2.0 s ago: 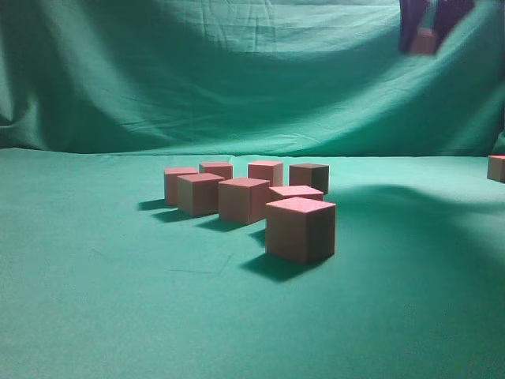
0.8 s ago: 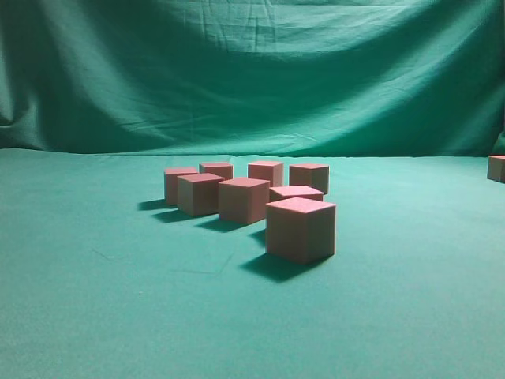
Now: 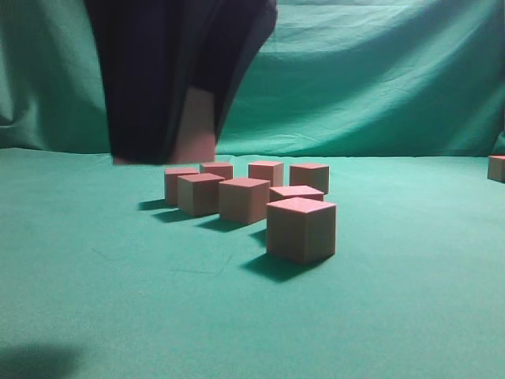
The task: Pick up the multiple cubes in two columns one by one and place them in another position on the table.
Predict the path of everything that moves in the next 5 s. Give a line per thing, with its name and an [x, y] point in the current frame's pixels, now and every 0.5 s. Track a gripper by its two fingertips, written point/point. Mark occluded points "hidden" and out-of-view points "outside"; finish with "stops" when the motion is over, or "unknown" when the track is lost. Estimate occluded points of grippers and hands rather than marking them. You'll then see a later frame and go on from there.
pink cube: [174, 126] [192, 186] [193, 214] [203, 237] stops
black robot gripper: [142, 160]/[200, 152] [175, 221]/[210, 206] [179, 250]/[208, 232] [193, 273]/[217, 253] [163, 263]/[221, 216] outside outside outside outside [499, 115]/[503, 115] [482, 159]/[503, 159]

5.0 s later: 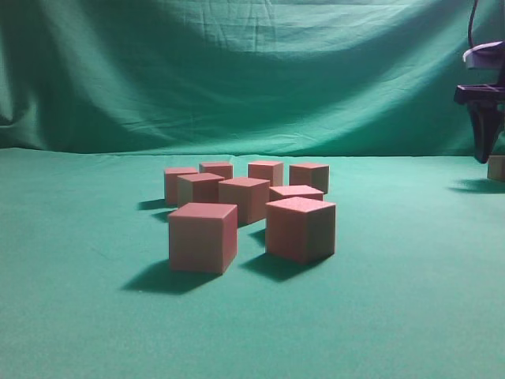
pink cube: [499, 168] [496, 120] [492, 72] hidden hidden hidden [97, 98] [105, 141] [114, 184] [118, 222] [118, 228]
black robot gripper: [482, 162]/[503, 162] [479, 120]/[503, 120] [476, 78]/[503, 78] outside outside outside [65, 118]/[135, 124] [75, 165]/[142, 163] [84, 213]/[150, 202] [90, 253]/[154, 236] [70, 255]/[169, 227]

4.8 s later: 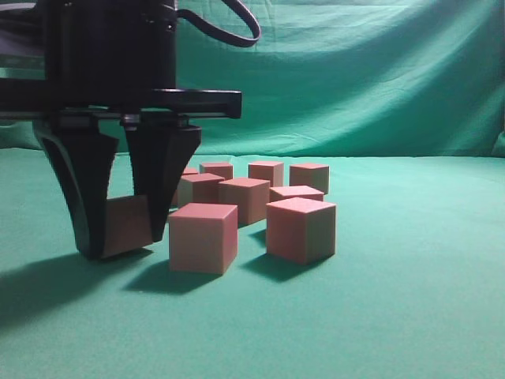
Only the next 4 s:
black robot gripper: [92, 258]/[155, 241] [41, 249]/[188, 207] outside outside outside outside outside outside outside

